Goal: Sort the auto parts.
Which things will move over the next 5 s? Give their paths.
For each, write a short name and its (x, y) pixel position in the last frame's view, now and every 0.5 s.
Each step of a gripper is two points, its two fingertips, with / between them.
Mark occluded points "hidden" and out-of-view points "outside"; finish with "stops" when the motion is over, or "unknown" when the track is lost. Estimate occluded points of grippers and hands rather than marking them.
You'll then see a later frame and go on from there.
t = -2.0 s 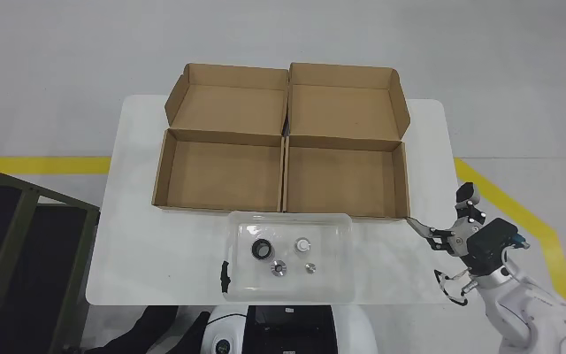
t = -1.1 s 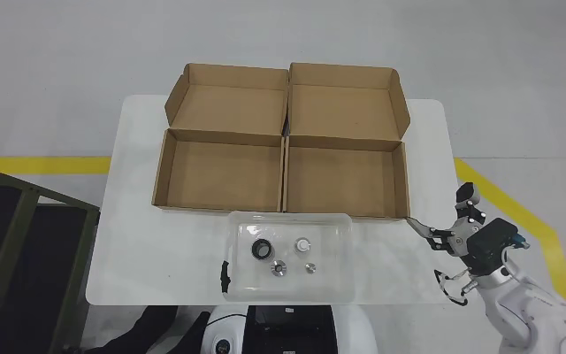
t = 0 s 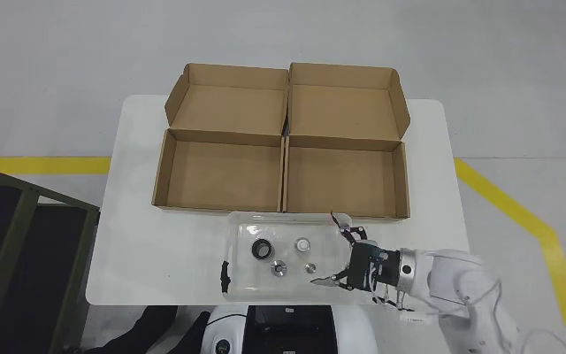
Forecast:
white spray bottle: (302, 246) (302, 246) (302, 246) (302, 246) (304, 244) (309, 233) (315, 197) (337, 151) (353, 138) (337, 154) (320, 185)
robot's right gripper: (312, 285)/(327, 215) (300, 293)/(308, 226) (297, 285)/(305, 225) (297, 270)/(304, 226) (296, 258)/(300, 234) (300, 245)/(304, 227) (307, 207)/(315, 187) (328, 156)/(341, 133) (355, 142)/(367, 119) (327, 161)/(339, 140) (314, 194)/(323, 178)

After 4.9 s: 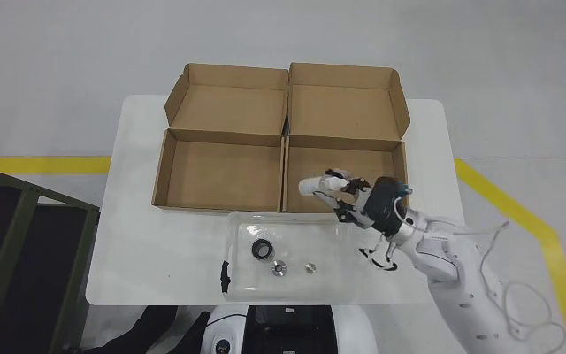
white spray bottle: (322, 185) (313, 185) (304, 184) stops
robot's right gripper: (315, 191)/(324, 174) (306, 196)/(314, 181) (296, 188)/(303, 174) (297, 191)/(308, 168) (298, 196)/(326, 146) (293, 250)/(312, 183) (300, 298)/(305, 228) (314, 293)/(319, 230) (314, 291)/(317, 237) (310, 290)/(309, 249) (309, 285)/(307, 252)

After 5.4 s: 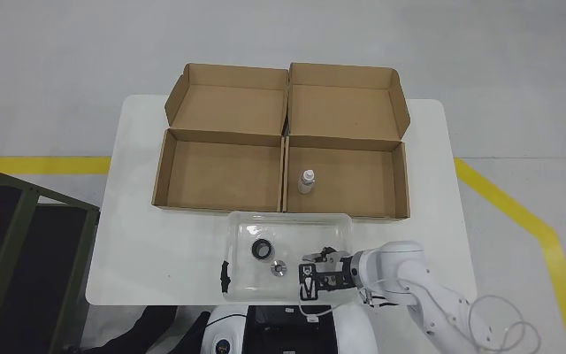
small yellowish vial with silver cap: hidden hidden (292, 235) (309, 204) (326, 173) (327, 173) (327, 192) (337, 196) (335, 194) (331, 191) (327, 189)
robot's right gripper: (309, 279)/(308, 256) (305, 269)/(305, 259) (291, 241)/(292, 229) (308, 183)/(314, 170) (330, 163)/(338, 147) (327, 175)/(333, 158) (319, 197)/(324, 185) (333, 199)/(338, 190) (326, 194)/(330, 185) (317, 191)/(321, 183) (317, 193)/(324, 178)

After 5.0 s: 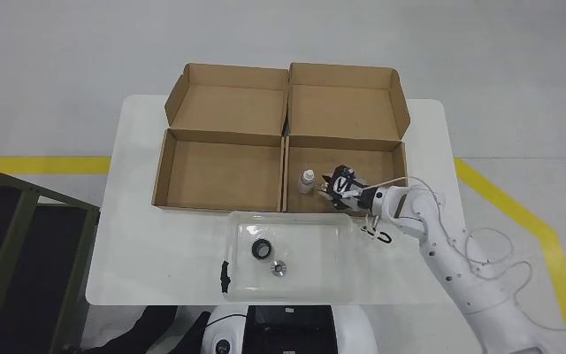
small yellowish vial with silver cap: (327, 189) (334, 209) stops
robot's right gripper: (317, 193)/(324, 178) (317, 192)/(334, 154) (316, 227)/(336, 166) (296, 283)/(309, 214) (284, 294)/(295, 227) (283, 291)/(293, 228) (283, 290)/(293, 228) (283, 290)/(291, 230) (282, 288)/(285, 247) (275, 288)/(277, 257) (275, 277)/(276, 259)

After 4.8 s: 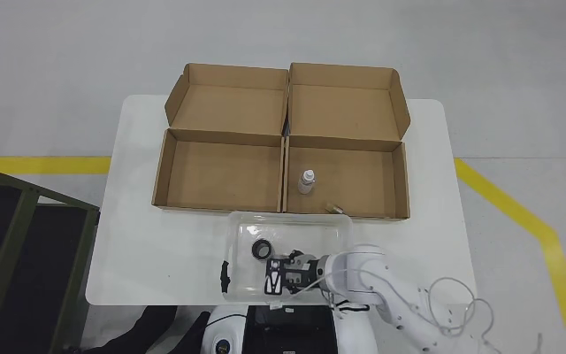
silver metal cylindrical coupling: hidden hidden hidden (254, 205) (261, 184) (264, 179) (244, 193) (228, 204) hidden hidden hidden
robot's right gripper: (274, 283)/(275, 259) (276, 272)/(277, 254) (266, 260)/(269, 240) (246, 223)/(253, 200) (247, 193)/(259, 167) (257, 186)/(270, 159) (232, 202)/(241, 178) (214, 214)/(220, 194) (210, 201)/(215, 184) (206, 193)/(211, 177) (208, 194)/(213, 179)

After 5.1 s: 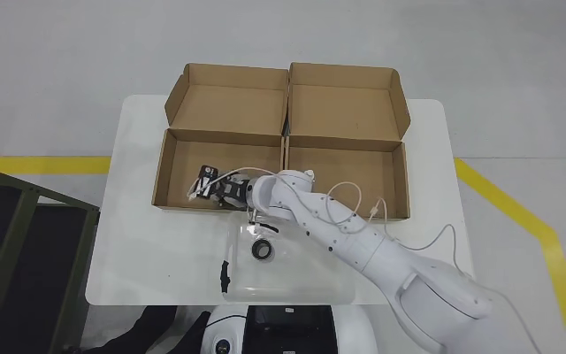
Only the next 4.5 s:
robot's right gripper: (209, 194)/(214, 179) (204, 201)/(218, 164) (184, 216)/(200, 155) (208, 267)/(218, 195) (238, 299)/(241, 228) (253, 298)/(258, 232) (257, 289)/(264, 229) (257, 273)/(264, 234) (256, 264)/(260, 238) (252, 260)/(258, 232)

